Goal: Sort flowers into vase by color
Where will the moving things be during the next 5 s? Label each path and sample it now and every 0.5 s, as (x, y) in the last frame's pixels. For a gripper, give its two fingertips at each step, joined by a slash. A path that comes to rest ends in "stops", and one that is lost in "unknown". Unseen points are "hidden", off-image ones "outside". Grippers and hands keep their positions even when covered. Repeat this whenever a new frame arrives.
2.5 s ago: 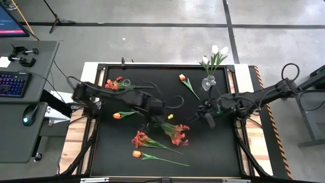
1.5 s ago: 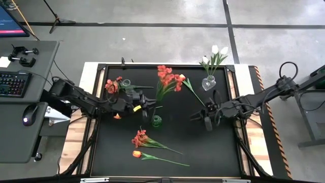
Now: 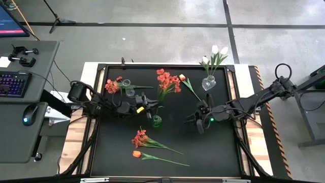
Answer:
orange-red flower bunch: (167, 86) (171, 94) (172, 100) stops
orange-red flower bunch: (147, 141) (147, 141) (147, 141) (147, 141) (147, 141) (147, 141) (147, 141) (147, 141) (159, 139) (161, 125) (143, 108)
left gripper: (159, 101)/(159, 103) (162, 105)/(162, 107) (163, 107)/(162, 111) (158, 110)/(157, 116) (149, 116)/(148, 123) (140, 123)/(139, 130) (138, 119)/(139, 127) (139, 116)/(140, 123) (133, 104)/(134, 112) (125, 90)/(127, 97) (122, 86)/(124, 94)
right gripper: (185, 118)/(184, 123) (184, 118)/(184, 122) (185, 118)/(185, 122) (183, 125)/(183, 131) (179, 137)/(179, 144) (175, 148)/(175, 157) (168, 148)/(167, 156) (162, 146)/(162, 150) (174, 142)/(174, 145) (174, 133)/(174, 135) (154, 117)/(154, 119)

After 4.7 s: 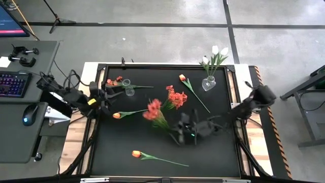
orange-red flower bunch: (173, 102) (171, 100) (172, 100) (173, 101) (169, 100) (162, 96) (160, 94) (160, 93) (158, 94) (156, 95) (159, 95)
orange-red flower bunch: (157, 115) (134, 103) (136, 103) (141, 107) (145, 108) (141, 97) (141, 93) (143, 92) (142, 95) (141, 98) (140, 100)
left gripper: (122, 85)/(124, 92) (122, 87)/(124, 95) (127, 93)/(127, 102) (131, 100)/(130, 109) (136, 102)/(135, 110) (136, 98)/(136, 106) stops
right gripper: (169, 128)/(169, 130) (145, 110)/(145, 112) (145, 111)/(145, 113) (150, 117)/(149, 119) (153, 118)/(153, 120) (150, 108)/(150, 110) (151, 104)/(150, 106) (151, 104)/(151, 106) (152, 105)/(151, 108) (154, 107)/(151, 112) (160, 108)/(155, 115)

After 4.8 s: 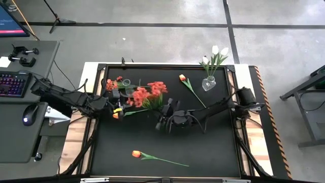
orange-red flower bunch: (142, 100) (138, 102) (138, 103) (138, 103) (138, 103) (138, 103) (143, 100) (142, 93) (134, 83) (129, 76) (141, 92)
left gripper: (136, 97)/(137, 105) (135, 95)/(136, 103) (134, 105)/(131, 114) (142, 109)/(136, 116) (148, 113)/(141, 118) (147, 115)/(143, 117) (148, 114)/(146, 115) (145, 110)/(143, 111) (138, 101)/(137, 102) (134, 93)/(134, 95) (143, 105)/(143, 107)
right gripper: (158, 107)/(152, 113) (162, 110)/(158, 118) (170, 110)/(166, 119) (173, 111)/(171, 119) (175, 111)/(175, 119) (175, 111)/(175, 119) (175, 112)/(174, 119) (173, 114)/(172, 121) (170, 115)/(170, 121) (169, 112)/(168, 119) (173, 104)/(171, 111)

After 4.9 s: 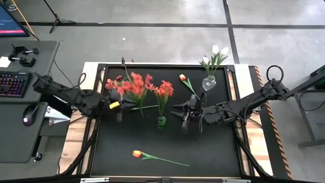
orange-red flower bunch: (136, 89) (161, 102) (165, 96) (158, 98) (160, 98) (160, 99) (161, 99) stops
left gripper: (140, 104)/(139, 106) (158, 111)/(157, 113) (161, 107)/(161, 109) (158, 107)/(158, 109) (158, 108)/(158, 110) (159, 108)/(159, 110) (159, 108)/(159, 112) (158, 109)/(158, 115) (155, 106)/(153, 115) (143, 106)/(139, 113) (138, 102)/(133, 108)
right gripper: (172, 106)/(170, 112) (177, 96)/(175, 103) (183, 88)/(181, 95) stops

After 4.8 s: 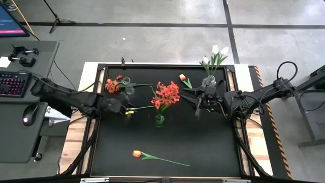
orange-red flower bunch: (120, 84) (120, 84) (120, 84) (120, 84) (120, 84) (122, 78) (124, 70) (135, 49) (155, 50) (182, 59) (185, 65)
left gripper: (135, 105)/(131, 111) (142, 96)/(137, 104) (145, 83)/(142, 91) (149, 82)/(146, 89) (146, 83)/(145, 87) (144, 74)/(144, 76) (142, 62)/(143, 64) (136, 36)/(137, 38) (153, 58)/(153, 60) (180, 83)/(180, 85) (182, 86)/(181, 88)
right gripper: (182, 89)/(180, 96) (182, 89)/(180, 96) (182, 90)/(180, 96) (182, 90)/(180, 96) (182, 91)/(179, 96) (182, 92)/(179, 97) (182, 92)/(179, 98) (189, 81)/(187, 86) (187, 80)/(185, 85) (185, 91)/(183, 97) (182, 91)/(181, 95)

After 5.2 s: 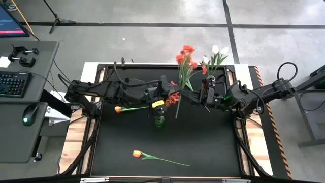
orange-red flower bunch: (186, 67) (187, 67) (187, 66) (172, 59) (182, 50) (182, 56) (174, 63) (148, 76) (137, 78) (136, 77) (125, 75)
left gripper: (182, 87)/(182, 89) (184, 87)/(183, 90) (185, 87)/(184, 90) (175, 74)/(179, 83) (157, 68)/(156, 80) (143, 74)/(143, 82) (144, 83)/(144, 91) (150, 88)/(150, 98) (149, 89)/(149, 98) (151, 91)/(151, 97) (145, 87)/(145, 90)
right gripper: (181, 90)/(180, 95) (181, 90)/(180, 93) (180, 89)/(180, 91) (185, 89)/(185, 91) (191, 82)/(191, 84) (191, 88)/(191, 90) (182, 94)/(182, 96) (159, 100)/(159, 102) (154, 101)/(154, 103) (153, 100)/(153, 102) (154, 94)/(153, 103)

